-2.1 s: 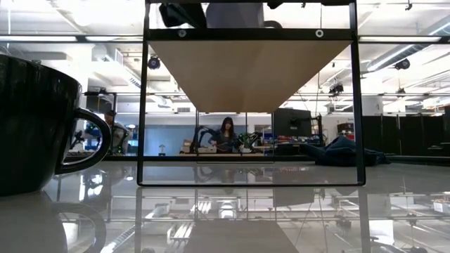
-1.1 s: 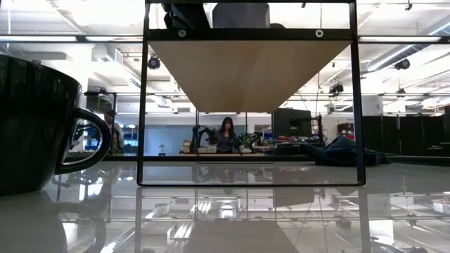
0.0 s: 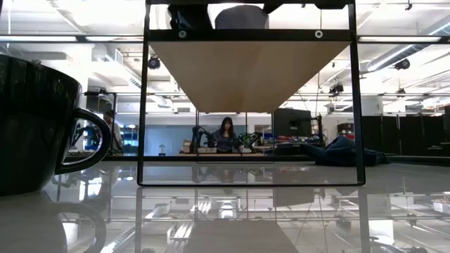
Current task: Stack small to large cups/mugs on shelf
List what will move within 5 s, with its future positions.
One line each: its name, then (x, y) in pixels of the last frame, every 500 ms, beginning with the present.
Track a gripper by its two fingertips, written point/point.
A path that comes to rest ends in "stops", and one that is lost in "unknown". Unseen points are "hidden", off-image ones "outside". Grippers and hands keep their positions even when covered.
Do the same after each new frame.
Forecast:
robot's left gripper: (213, 41)/(214, 41) (210, 45)/(210, 45) (193, 41)/(193, 41) (198, 19)/(198, 19) (201, 17)/(201, 16) (200, 23)/(200, 23) (208, 20)/(208, 20) (208, 20)/(208, 20) (210, 22)/(210, 22) (200, 31)/(200, 30) (201, 29)/(201, 29)
robot's right gripper: (267, 13)/(267, 13) (268, 12)/(268, 12) (290, 1)/(290, 1) (300, 36)/(300, 36) (277, 42)/(277, 42) (274, 51)/(274, 51) (272, 47)/(272, 47) (272, 45)/(272, 45) (272, 44)/(272, 44) (288, 5)/(288, 5) (283, 25)/(283, 25)

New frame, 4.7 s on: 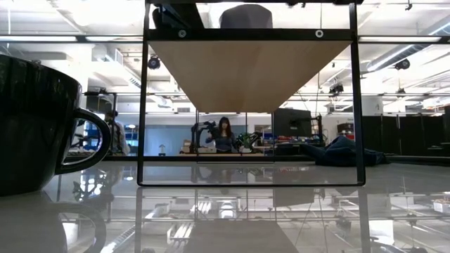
large glossy black mug: (34, 124) (34, 124) (34, 124) (34, 124) (34, 124) (34, 124) (34, 124) (34, 124) (35, 124) (40, 94) (49, 17)
robot's left gripper: (201, 30)/(201, 30) (201, 30)/(201, 29) (201, 30)/(201, 29) (123, 11)/(123, 11) (60, 35)/(58, 27) outside outside outside outside outside outside
robot's right gripper: (289, 7)/(289, 7) (279, 22)/(279, 22) (273, 20)/(273, 20) outside outside outside outside outside outside outside outside

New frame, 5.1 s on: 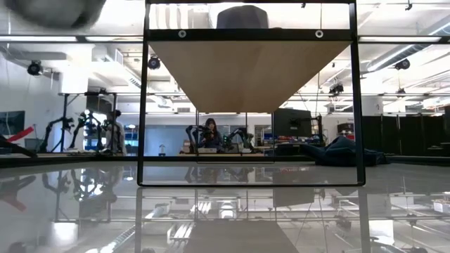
large glossy black mug: (51, 1) hidden hidden (243, 1) (247, 5) (251, 8) (251, 11) (251, 11) (255, 11) stops
robot's left gripper: outside outside outside outside (208, 10)/(208, 10) (216, 17)/(217, 16) (215, 16)/(217, 13) (220, 13)/(223, 9) (220, 11)/(223, 7) (217, 13)/(226, 2) (207, 12)/outside

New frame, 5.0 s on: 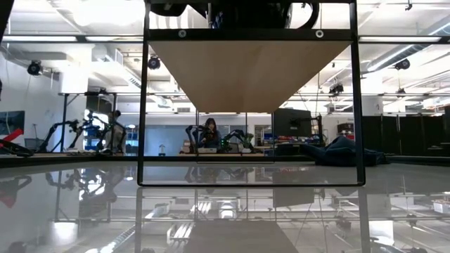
robot's left gripper: (207, 12)/outside (204, 1)/outside outside outside outside outside outside outside outside (92, 19)/(80, 5) (93, 40)/(83, 26)
robot's right gripper: outside outside outside outside outside outside outside outside outside outside (342, 10)/(338, 18)

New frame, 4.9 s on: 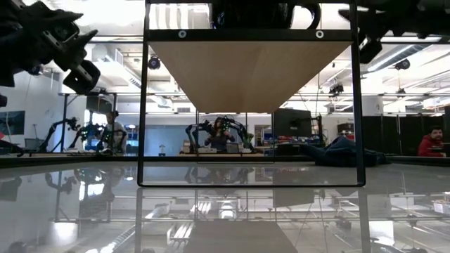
robot's left gripper: (93, 33)/(82, 19) (95, 61)/(86, 48) (99, 75)/(92, 62) stops
robot's right gripper: (345, 0)/(340, 9) (341, 48)/(338, 55) (346, 45)/(342, 53) (355, 56)/(352, 62) (352, 65)/(350, 71) stops

